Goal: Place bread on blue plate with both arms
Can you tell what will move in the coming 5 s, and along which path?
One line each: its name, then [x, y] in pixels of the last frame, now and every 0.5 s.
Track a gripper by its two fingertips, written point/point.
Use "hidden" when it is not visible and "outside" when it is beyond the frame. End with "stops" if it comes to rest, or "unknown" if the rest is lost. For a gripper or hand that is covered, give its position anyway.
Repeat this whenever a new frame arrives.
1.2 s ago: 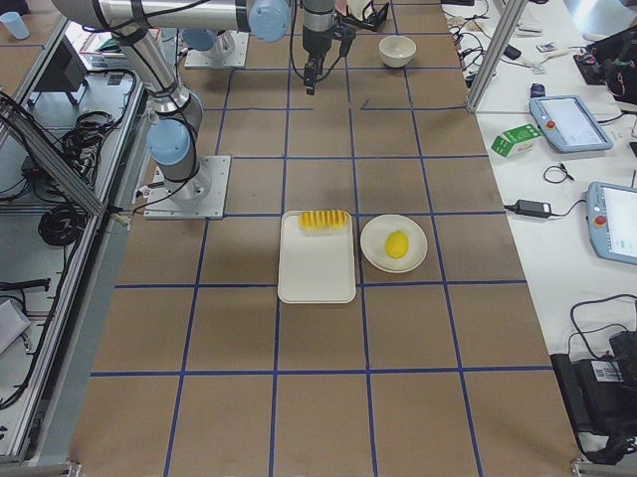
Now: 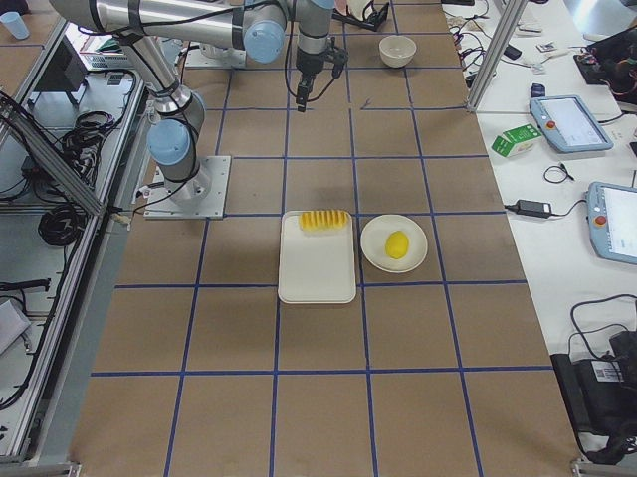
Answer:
yellow ridged bread: [322, 220] [322, 220] [322, 220] [322, 220] [322, 220] [322, 220] [322, 220] [323, 218] [328, 202] [333, 185] [340, 163]
robot's right gripper: [308, 92]/[301, 111] [310, 122]/[302, 143] [310, 160]/[304, 184] [319, 192]/[316, 216] [324, 201]/[321, 225] [324, 205]/[321, 228] [324, 212]/[322, 225] [322, 217]/[322, 220] [328, 204]/[328, 207] [335, 181]/[334, 183] [343, 151]/[342, 153]

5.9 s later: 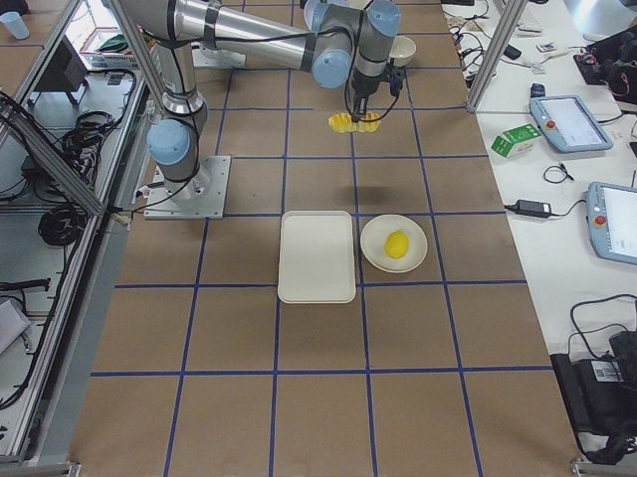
yellow ridged bread: [354, 122] [354, 118] [354, 113] [354, 108] [352, 100] [347, 102] [343, 105] [338, 108] stops
robot's left gripper: [323, 6]/[323, 6] [332, 42]/[332, 42] [341, 68]/[341, 68] [338, 81]/[339, 81] [348, 55]/[353, 56] [343, 16]/[350, 22] outside outside stops
robot's right gripper: [355, 119]/[355, 121] [354, 119]/[354, 120] [353, 112]/[353, 114] [354, 105]/[354, 107] [352, 98]/[352, 99] [349, 93]/[349, 95] [341, 99]/[341, 100] [341, 93]/[341, 104] [349, 84]/[346, 103] [350, 88]/[346, 109] [327, 77]/[321, 97]

